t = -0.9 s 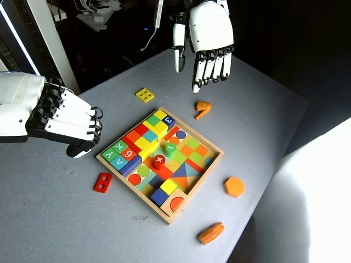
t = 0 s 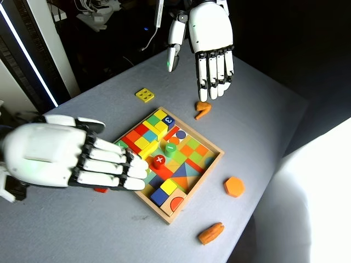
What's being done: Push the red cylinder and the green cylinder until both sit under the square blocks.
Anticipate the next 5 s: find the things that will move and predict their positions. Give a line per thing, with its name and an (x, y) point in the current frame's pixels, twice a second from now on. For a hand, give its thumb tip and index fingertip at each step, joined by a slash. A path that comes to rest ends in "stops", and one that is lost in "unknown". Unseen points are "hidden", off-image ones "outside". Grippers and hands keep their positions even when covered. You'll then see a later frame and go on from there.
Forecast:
left robot hand: (104, 127)/(146, 164) (139, 119)/(179, 158) (148, 121)/(177, 156) (148, 121)/(176, 156) (145, 123)/(172, 159) (136, 128)/(162, 164) (126, 134)/(150, 170) (118, 136)/(141, 172) (111, 135)/(136, 172) (111, 134)/(135, 171) (119, 127)/(149, 165)

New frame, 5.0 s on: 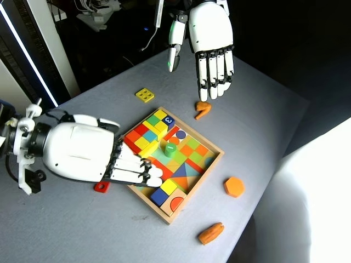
left robot hand: (119, 127)/(149, 165) (149, 119)/(181, 152) (153, 117)/(183, 149) (156, 115)/(186, 147) (152, 119)/(181, 150) (142, 125)/(171, 157) (131, 128)/(159, 159) (124, 129)/(151, 161) (120, 131)/(147, 162) (122, 125)/(153, 159) (121, 125)/(154, 164)

